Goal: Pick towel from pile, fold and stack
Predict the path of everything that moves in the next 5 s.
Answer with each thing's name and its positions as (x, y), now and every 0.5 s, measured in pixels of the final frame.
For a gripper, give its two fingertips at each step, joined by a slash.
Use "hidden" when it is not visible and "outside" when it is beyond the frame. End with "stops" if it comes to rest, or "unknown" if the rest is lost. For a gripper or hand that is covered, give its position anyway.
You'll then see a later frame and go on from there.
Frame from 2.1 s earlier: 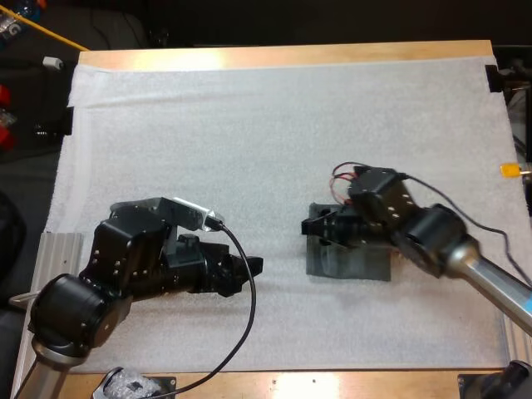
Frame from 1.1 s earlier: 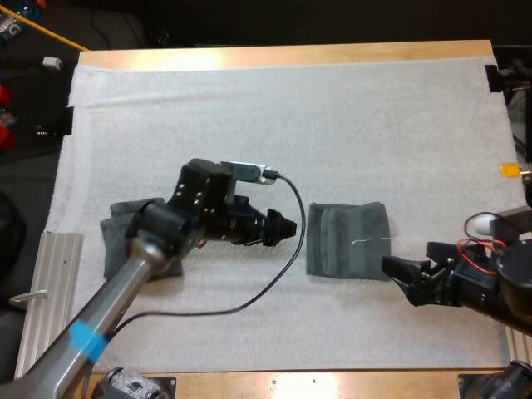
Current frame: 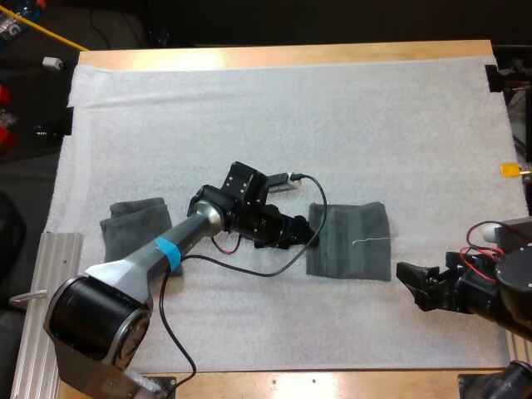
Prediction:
dark gray folded towel: (348, 241) (351, 241) (339, 238) (272, 220) (205, 202) (179, 219) (153, 236) (137, 247) (135, 250) (134, 252) (133, 254)
robot's left gripper: (299, 241)/(326, 233) (330, 256)/(358, 248) (348, 258)/(353, 256) (294, 234)/(296, 234) (212, 200)/(214, 201) (147, 204)/(149, 204) (145, 250)/(147, 250) (128, 249)/(130, 249) (77, 227)/(118, 228) (108, 223)/(142, 210) (114, 235)/(142, 217)
robot's right gripper: (398, 271)/(444, 246) (400, 269)/(446, 245) (400, 270)/(447, 246) (404, 277)/(450, 253) (404, 277)/(450, 253) (404, 277)/(450, 253) (404, 277)/(450, 253) (404, 277)/(450, 253) (373, 271)/(408, 239) (365, 274)/(396, 237) (365, 273)/(396, 239)

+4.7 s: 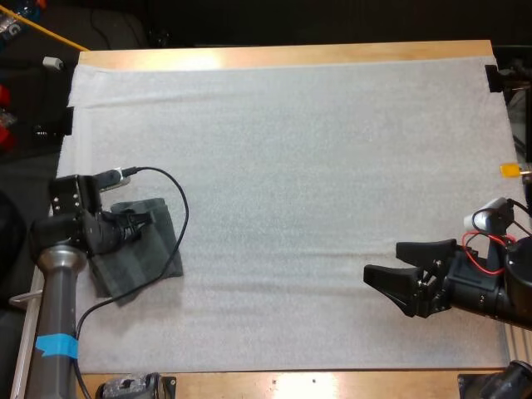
robot's left gripper: (105, 231)/(135, 214) (130, 242)/(156, 225) (123, 243)/(152, 228) (127, 263)/(157, 249) (139, 266)/(166, 252) (117, 215)/(148, 202) (127, 173)/(161, 167) (127, 166)/(164, 165) (125, 172)/(167, 178) (89, 220)/(136, 226) (75, 288)/(123, 293)
robot's right gripper: (365, 274)/(395, 237) (365, 272)/(395, 240) (365, 271)/(395, 240) (365, 271)/(395, 240) (365, 271)/(395, 240) (365, 271)/(395, 240) (350, 258)/(384, 225) (379, 178)/(423, 161) (474, 180)/(530, 170) (494, 230)/outside (495, 288)/outside

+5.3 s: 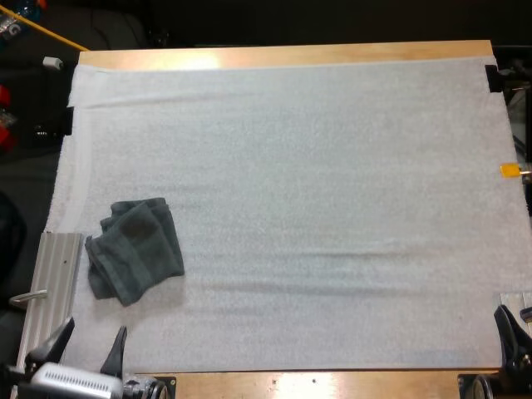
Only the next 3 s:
robot's left gripper: (70, 327)/(118, 333) (72, 359)/(119, 364) (72, 341)/(120, 347) (92, 293)/(137, 299) (117, 285)/(157, 289) stops
robot's right gripper: (499, 314)/outside (500, 349)/outside (507, 334)/outside (493, 297)/outside (478, 293)/(523, 283) stops

